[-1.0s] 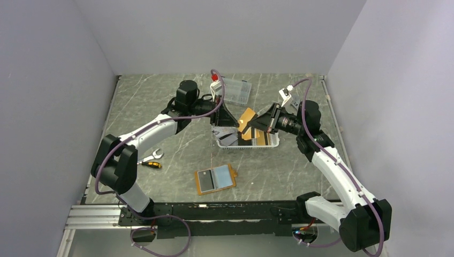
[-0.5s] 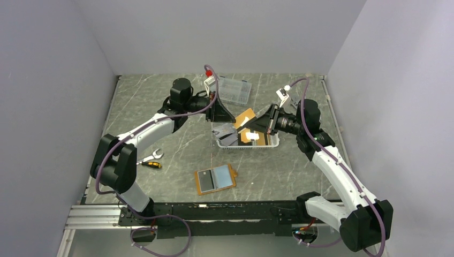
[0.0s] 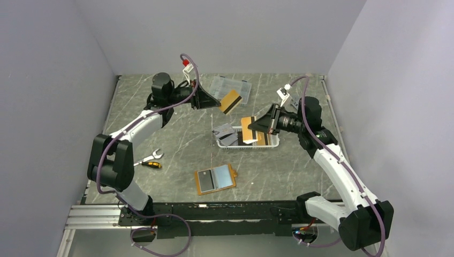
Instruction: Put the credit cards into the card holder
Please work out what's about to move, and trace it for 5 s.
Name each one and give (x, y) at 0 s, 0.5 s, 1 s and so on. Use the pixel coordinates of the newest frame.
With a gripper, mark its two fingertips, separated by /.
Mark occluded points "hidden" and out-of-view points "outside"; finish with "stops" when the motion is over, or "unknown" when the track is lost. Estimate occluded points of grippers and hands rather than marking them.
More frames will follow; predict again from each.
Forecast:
gold card with black stripe: (249, 129) (248, 132) (247, 134) (246, 136) (246, 139) (245, 141) (244, 143) (243, 146) (242, 148) (242, 150) (241, 153)
robot's left gripper: (221, 104)/(221, 104) (219, 105)/(219, 105) (220, 107)/(220, 107) (219, 107)/(219, 107) (219, 108)/(219, 108) (219, 110)/(219, 110) (218, 108)/(218, 108) (218, 109)/(218, 109) (218, 112)/(218, 115) (208, 162)/(208, 166) (204, 171)/(203, 173)
robot's right gripper: (249, 126)/(249, 126) (262, 126)/(263, 126) (268, 131)/(268, 132) (271, 133)/(276, 135) (271, 114)/(285, 119) (232, 118)/(240, 117) (227, 107)/(230, 107) (228, 105)/(228, 105) (231, 134)/(231, 134) (233, 166)/(233, 166) (235, 168)/(235, 168)

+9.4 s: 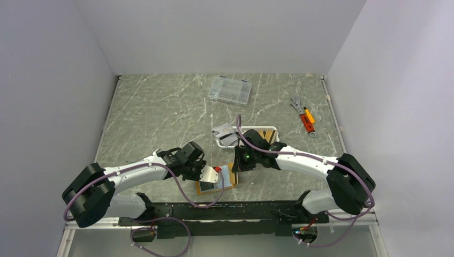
gold card with black stripe: (233, 173) (231, 175) (229, 177) (228, 177) (227, 176) (225, 176) (224, 176) (223, 176) (222, 176) stops
robot's left gripper: (198, 174)/(198, 174) (198, 174)/(198, 174) (197, 174)/(197, 174) (209, 168)/(209, 168) (217, 185)/(217, 185) (219, 186)/(219, 186) (215, 185)/(215, 185) (212, 183)/(212, 183) (201, 177)/(201, 177) (192, 177)/(192, 177) (202, 175)/(202, 175)
robot's right gripper: (233, 170)/(233, 170) (232, 172)/(233, 172) (229, 175)/(229, 175) (228, 176)/(229, 176) (229, 176)/(229, 176) (231, 176)/(231, 176) (232, 176)/(232, 176) (227, 171)/(227, 171) (213, 176)/(213, 176) (211, 176)/(211, 176) (216, 182)/(217, 182)

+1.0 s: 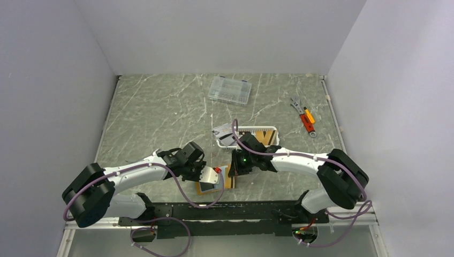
gold card with black stripe: (229, 177) (228, 177) (227, 176) (225, 176) (224, 176) (223, 176) (222, 176) (220, 176) (219, 176) stops
robot's left gripper: (197, 174)/(197, 174) (209, 168)/(209, 168) (217, 185)/(217, 185) (219, 186)/(219, 186) (215, 185)/(215, 185) (212, 183)/(212, 183) (201, 177)/(201, 177) (192, 177)/(192, 177) (202, 175)/(202, 175) (203, 179)/(203, 179) (200, 181)/(200, 181)
robot's right gripper: (229, 175)/(229, 175) (228, 176)/(229, 176) (229, 176)/(229, 176) (231, 176)/(231, 176) (232, 176)/(232, 176) (227, 171)/(227, 171) (213, 176)/(213, 176) (211, 176)/(211, 176) (216, 182)/(217, 182) (221, 180)/(221, 180) (214, 173)/(214, 173)

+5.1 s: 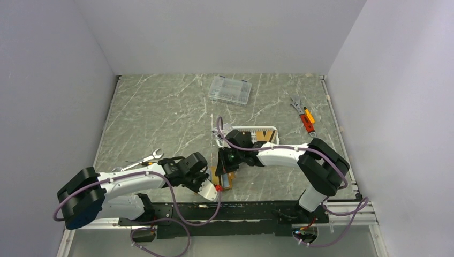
robot's right gripper: (216, 174)/(216, 174) (220, 170)/(221, 170) (211, 167)/(211, 167) (212, 171)/(212, 171) (219, 176)/(219, 176) (218, 168)/(218, 168) (219, 166)/(219, 166) (221, 166)/(221, 166) (219, 167)/(219, 167) (218, 171)/(218, 171) (218, 173)/(218, 173)

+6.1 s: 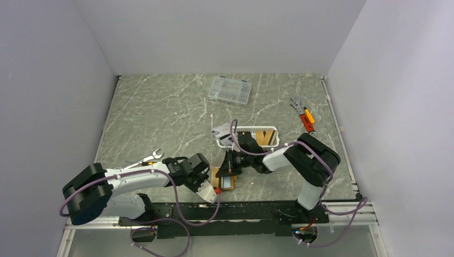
gold card with black stripe: (216, 177) (217, 178) (215, 178) (214, 177) (212, 177) (209, 177) (208, 177) (207, 178) hidden (206, 180) (206, 179)
robot's left gripper: (196, 178)/(196, 178) (197, 177)/(197, 177) (197, 177)/(197, 177) (196, 177)/(196, 177) (195, 177)/(195, 177) (195, 178)/(195, 178) (195, 179)/(195, 179) (195, 179)/(195, 179) (198, 177)/(198, 177) (197, 163)/(197, 163) (196, 141)/(196, 143)
robot's right gripper: (216, 176)/(216, 176) (216, 177)/(216, 177) (214, 177)/(217, 177) (218, 178)/(221, 179) (218, 177)/(219, 178) (214, 177)/(214, 177) (209, 178)/(212, 179) (213, 179)/(214, 179) (207, 180)/(210, 180) (225, 146)/(235, 147) (233, 127)/(245, 129)

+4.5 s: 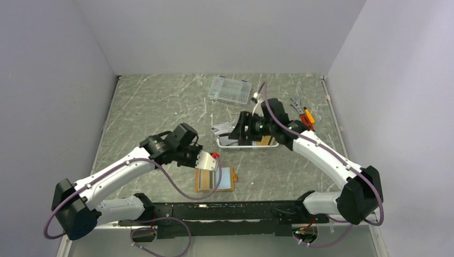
robot's left gripper: (196, 158)/(196, 158) (198, 137)/(198, 138) (213, 113)/(213, 114) (217, 121)/(218, 122) (219, 128)/(219, 129) (219, 132)/(219, 132) (211, 113)/(215, 128) (206, 108)/(209, 124) (201, 100)/(201, 118) (204, 119)/(208, 132) (215, 136)/(215, 142)
robot's right gripper: (229, 138)/(239, 139) (234, 127)/(245, 130) (230, 128)/(239, 133) (229, 123)/(234, 127) (228, 126)/(231, 129) (227, 128)/(227, 128) (230, 128)/(230, 129) (234, 131)/(234, 131) (236, 136)/(236, 136) (232, 138)/(232, 138) (228, 138)/(228, 138)

